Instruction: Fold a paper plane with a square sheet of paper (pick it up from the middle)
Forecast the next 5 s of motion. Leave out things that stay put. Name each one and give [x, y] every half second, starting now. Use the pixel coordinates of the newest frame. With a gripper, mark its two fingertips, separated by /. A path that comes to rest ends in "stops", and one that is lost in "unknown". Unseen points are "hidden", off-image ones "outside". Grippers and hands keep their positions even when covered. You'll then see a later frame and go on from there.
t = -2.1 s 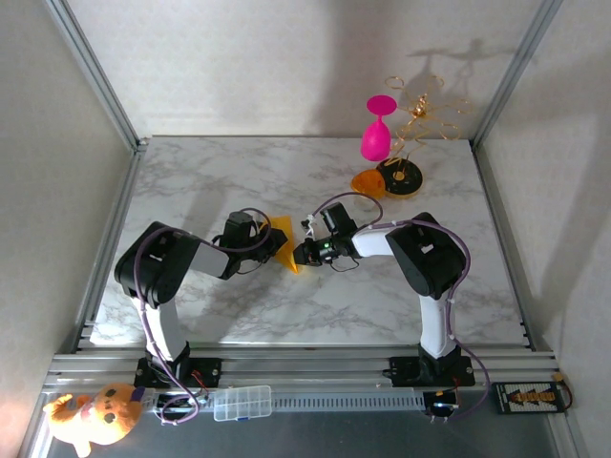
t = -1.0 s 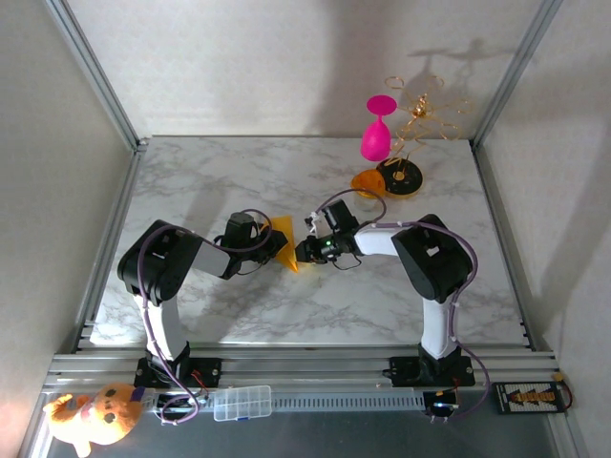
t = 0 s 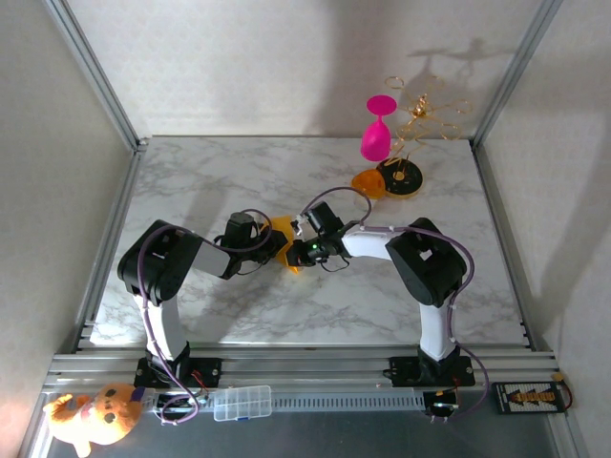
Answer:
robot's right gripper: [288, 263]/[288, 263] [289, 263]/[290, 263] [288, 265]/[289, 265] [289, 266]/[290, 266] [289, 267]/[290, 267] [297, 276]/[298, 276] [295, 255]/[296, 255] [294, 259]/[295, 259] [300, 265]/[301, 265] stops

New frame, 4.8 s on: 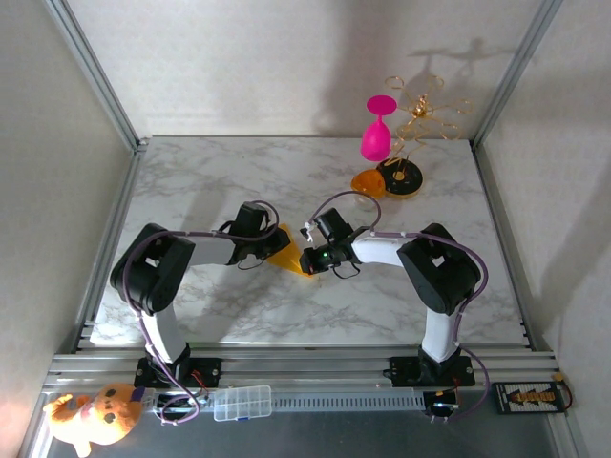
robot's left gripper: [286, 243]/[288, 241] [286, 244]/[288, 243] [286, 244]/[287, 242] [285, 243]/[286, 243] [284, 243]/[285, 243] [284, 243]/[285, 243] [284, 243]/[285, 242] [285, 242]/[288, 240] [293, 249]/[294, 248] [284, 246]/[286, 246] [260, 229]/[262, 228]
robot's right gripper: [303, 269]/[303, 269] [303, 269]/[304, 269] [295, 257]/[295, 257] [293, 260]/[293, 260] [301, 269]/[301, 269] [314, 276]/[314, 276] [303, 263]/[304, 263] stops

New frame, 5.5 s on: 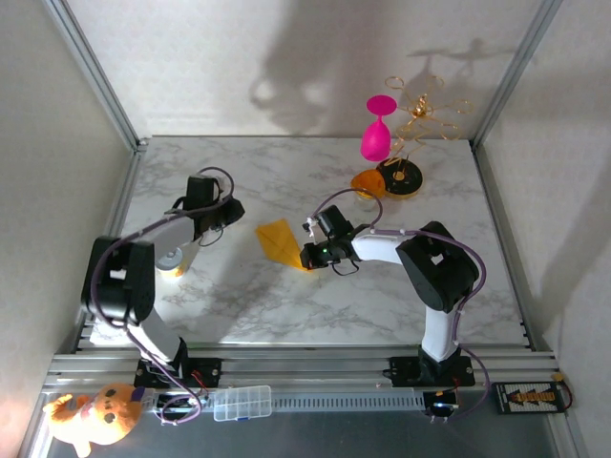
orange folded paper: [282, 244] [282, 244] [284, 244] [284, 245] [284, 244] [283, 243] [282, 243] [282, 242] [282, 241] [282, 237] [280, 228]
robot's left gripper: [239, 212]/[242, 210] [275, 232]/[278, 230] [277, 233]/[278, 233] [276, 234]/[276, 234] [276, 233]/[276, 233] [276, 233]/[276, 233] [273, 229]/[280, 224] [240, 234]/[257, 216] [234, 239]/[252, 216] [239, 238]/[255, 217] [265, 227]/[272, 213]
robot's right gripper: [305, 264]/[305, 264] [305, 264]/[305, 264] [305, 264]/[305, 264] [301, 259]/[301, 259] [294, 254]/[294, 253] [309, 271]/[309, 271] [310, 262]/[317, 262] [293, 231]/[305, 232] [290, 237]/[295, 238] [289, 233]/[290, 233] [289, 206]/[289, 206]

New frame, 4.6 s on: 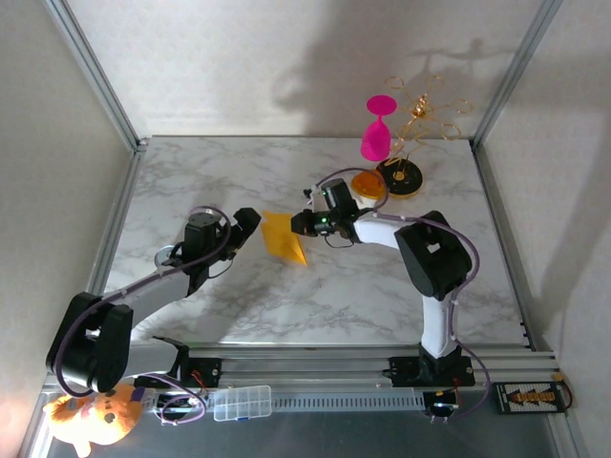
orange folded paper: [282, 236] [280, 226] [279, 216] [277, 212] [265, 207] [250, 208] [260, 216] [268, 228] [278, 234] [281, 237] [282, 238]
robot's left gripper: [242, 236]/[257, 216] [269, 224]/[275, 213] [277, 217]/[280, 211] [281, 212]/[282, 210] [277, 209]/[278, 209] [258, 208]/[259, 207] [257, 223]/[258, 223] [264, 233]/[266, 234] [288, 240]/[297, 242] [295, 224]/[307, 221] [271, 241]/[277, 238]
robot's right gripper: [290, 227]/[290, 227] [289, 206]/[289, 207] [286, 206]/[286, 207] [285, 205]/[285, 206] [314, 186]/[323, 193] [344, 178]/[368, 184] [350, 184]/[379, 191] [360, 187]/[388, 198] [363, 189]/[389, 202] [357, 190]/[382, 202] [330, 208]/[353, 217]

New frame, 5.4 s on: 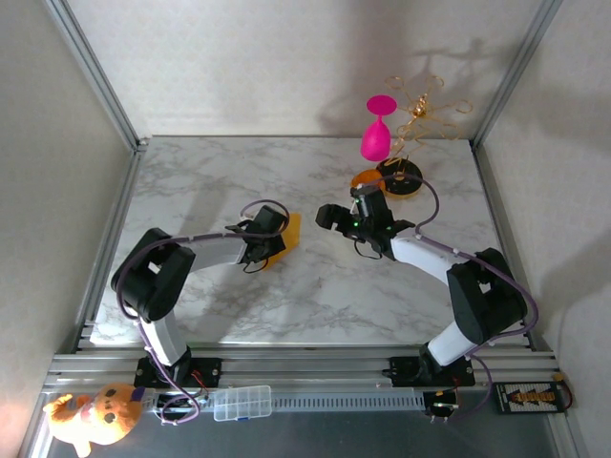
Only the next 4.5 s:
orange folded paper: [282, 238] [298, 241] [298, 241] [299, 241] [299, 241] [301, 238] [309, 233] [319, 235] [321, 240] [321, 241]
robot's left gripper: [270, 245]/[273, 244] [289, 251]/[290, 250] [289, 251]/[291, 251] [289, 251]/[291, 251] [289, 251]/[291, 251] [285, 251]/[291, 250] [279, 237]/[301, 237] [293, 244]/[315, 257] [300, 249]/[315, 263] [306, 254]/[314, 263]
robot's right gripper: [320, 217]/[342, 226] [321, 236]/[336, 247] [317, 246]/[324, 252] [309, 243]/[315, 248] [304, 243]/[308, 247] [306, 247]/[307, 248] [316, 234]/[316, 234] [324, 242]/[325, 242] [325, 246]/[326, 246] [324, 249]/[325, 250]

